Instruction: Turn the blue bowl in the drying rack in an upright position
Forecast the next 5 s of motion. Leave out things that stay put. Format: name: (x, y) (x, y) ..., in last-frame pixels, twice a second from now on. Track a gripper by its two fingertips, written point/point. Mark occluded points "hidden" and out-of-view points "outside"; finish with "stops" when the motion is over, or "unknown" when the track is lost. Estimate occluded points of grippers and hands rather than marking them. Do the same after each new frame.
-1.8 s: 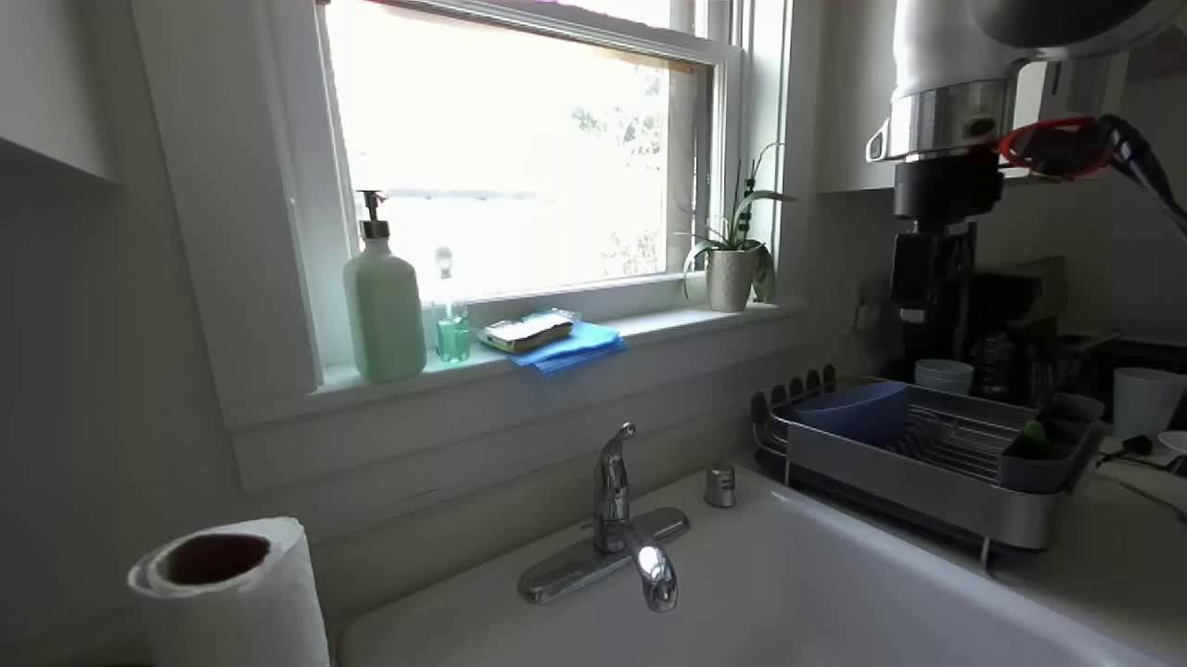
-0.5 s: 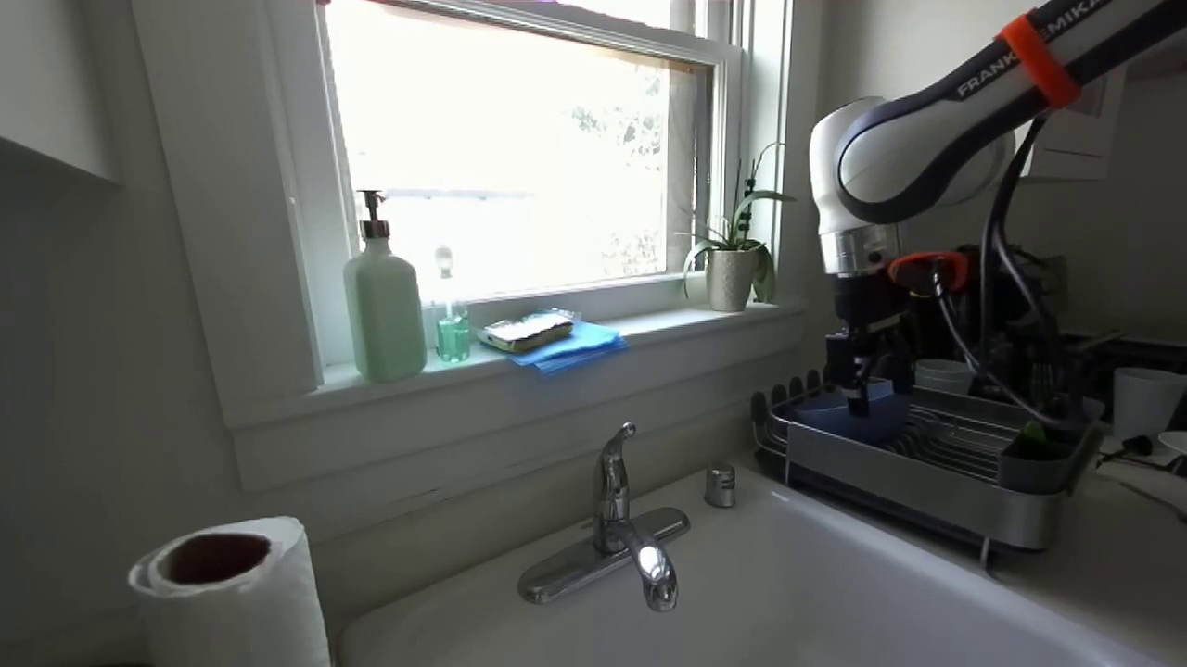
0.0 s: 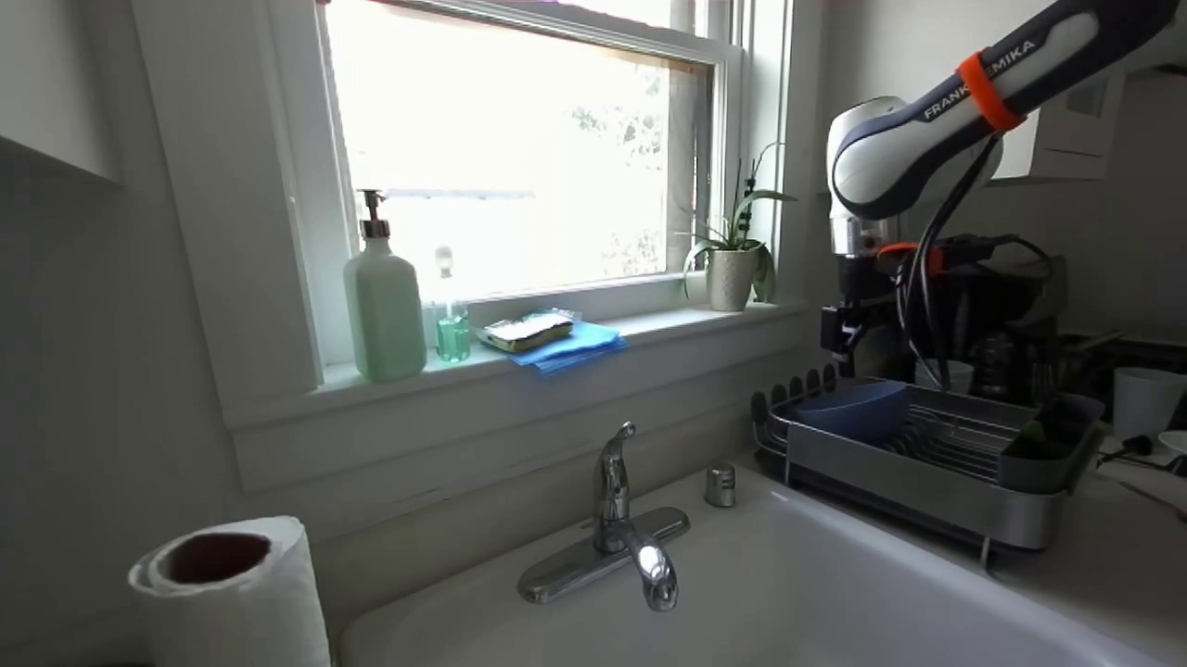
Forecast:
blue bowl: (853, 413) (853, 413) (853, 413) (852, 413) (848, 413) (856, 411) (860, 411) (863, 414) (864, 409) (866, 386) (871, 358)
gripper: (899, 362)/(851, 378) (910, 368)/(857, 382) (920, 385)/(866, 400) (911, 397)/(882, 407) (891, 381)/(890, 382) (892, 360)/(879, 366) (917, 367)/(879, 385) (940, 393)/(901, 413) (928, 402)/(913, 410) (907, 361)/(904, 363) (895, 309)/(894, 311)

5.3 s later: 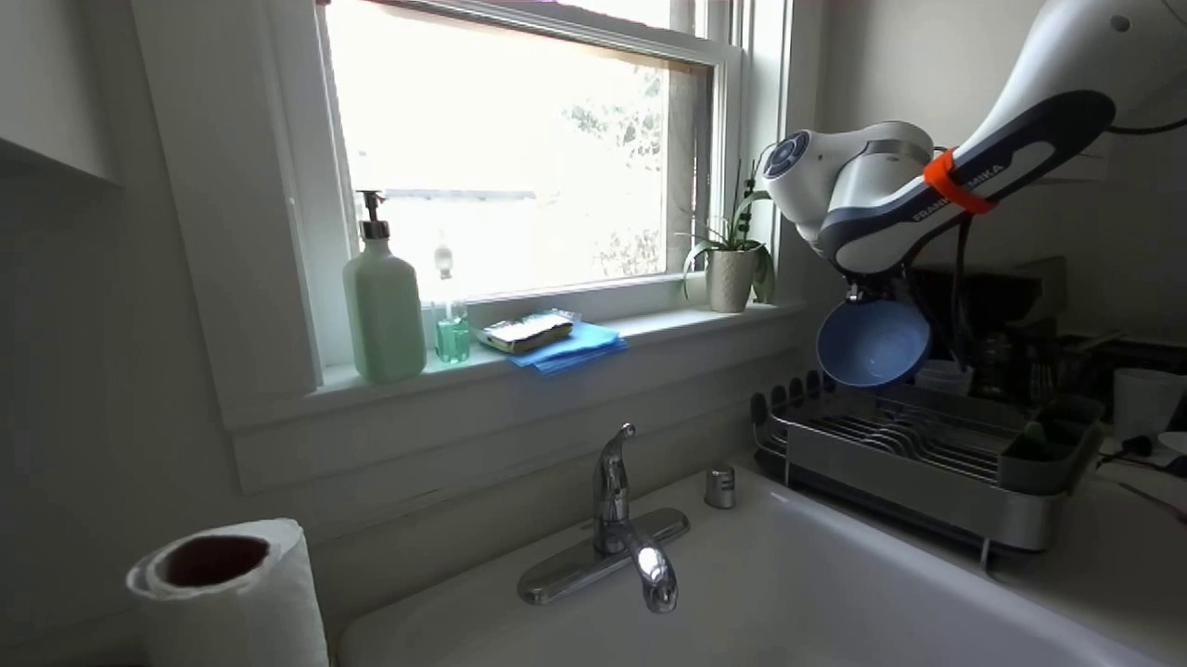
blue bowl: (874, 343) (860, 345) (850, 351) (849, 363) (865, 364) (879, 369) (876, 376) (872, 382) (870, 389) stops
gripper: (890, 294)/(889, 296) (881, 296)/(880, 298) (841, 302)/(841, 304) (847, 302)/(847, 304) (860, 301)/(860, 304) (874, 307)/(874, 310) (871, 315)/(872, 317) (863, 325)/(863, 328) (860, 332)/(860, 334) (866, 337)/(866, 339) (863, 336)/(863, 346)

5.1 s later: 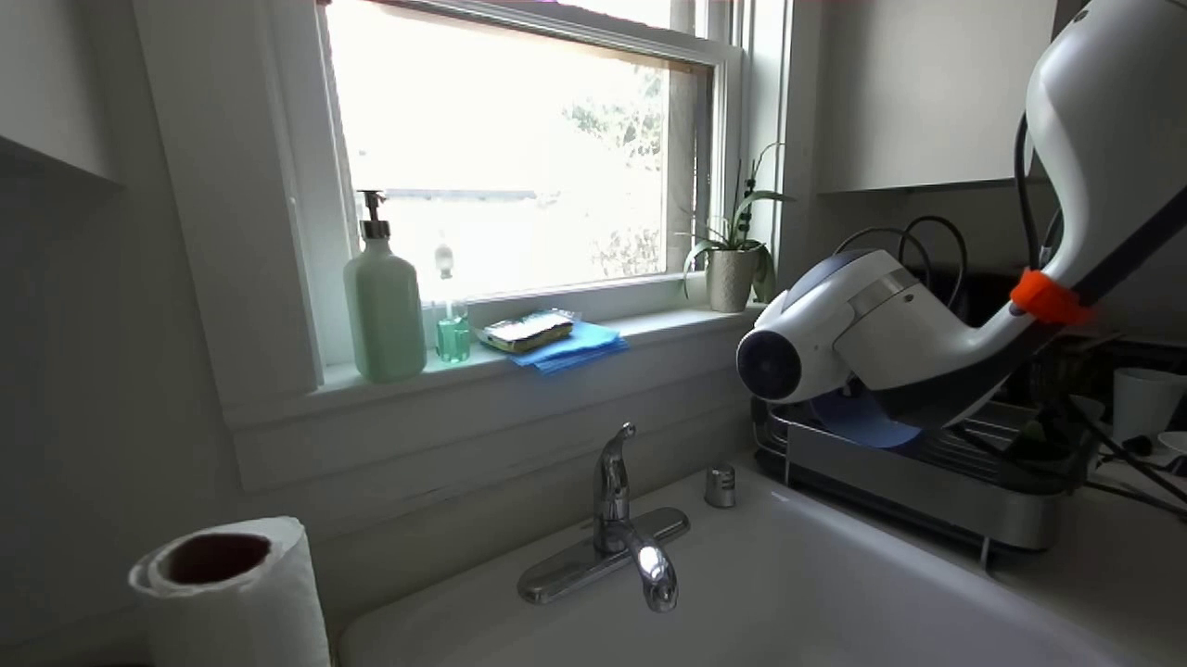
gripper: (861, 336)/(861, 355) (858, 334)/(860, 374) (854, 330)/(857, 375) (875, 312)/(878, 362) (897, 319)/(896, 366) (944, 336)/(929, 381) (941, 343)/(910, 380) (942, 357)/(903, 391) (936, 377)/(895, 406) (939, 380)/(912, 398) (955, 372)/(908, 403)

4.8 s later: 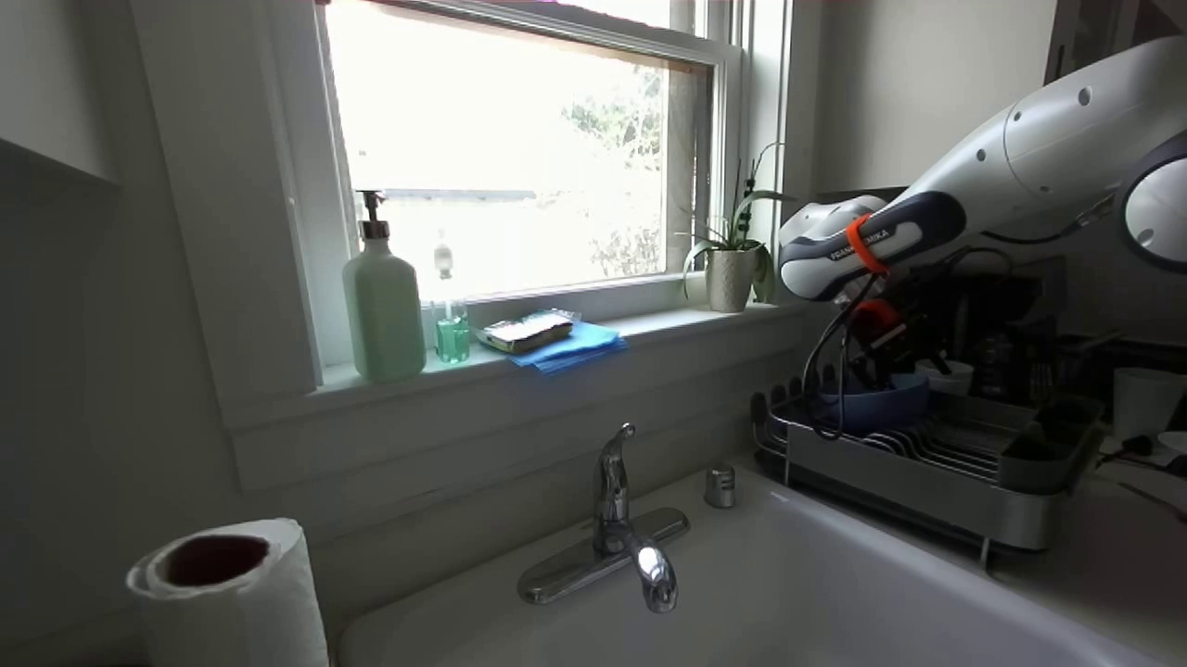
blue bowl: (874, 404) (877, 404) (878, 395) (875, 379) (868, 365) (864, 363) (861, 366) (861, 375) (861, 386) (859, 387) (872, 386)
gripper: (948, 374)/(907, 402) (960, 372)/(913, 403) (955, 384)/(930, 399) (929, 361)/(924, 364) (896, 322)/(894, 323) (879, 315)/(878, 317) (863, 314)/(863, 316) (852, 325)/(852, 327) (843, 333)/(843, 336) stops

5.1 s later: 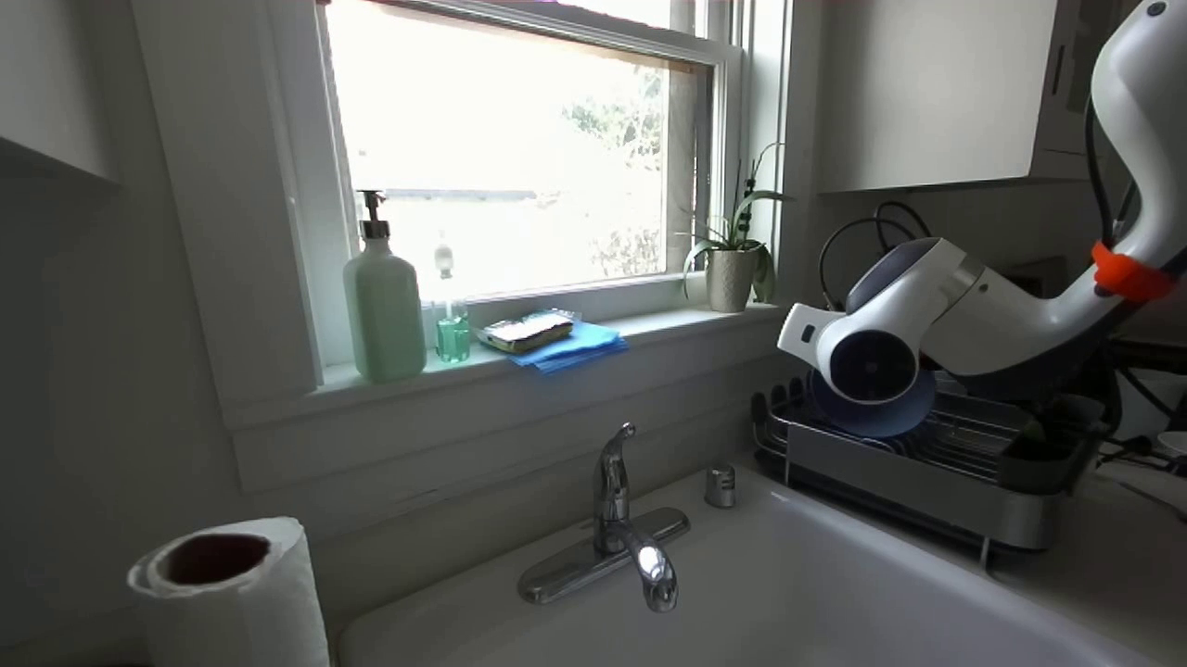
blue bowl: (874, 385) (893, 391) (883, 389) (872, 382) (875, 378) (873, 378) (864, 384) (845, 390) (829, 395) stops
gripper: (842, 338)/(844, 340) (863, 341)/(864, 343) (855, 338)/(856, 340) (844, 334)/(845, 336) (848, 333)/(849, 336) (845, 335)/(846, 338) (838, 341)/(839, 344) (835, 336)/(847, 360) (833, 325)/(856, 372) (836, 324)/(859, 372) (839, 313)/(858, 364)

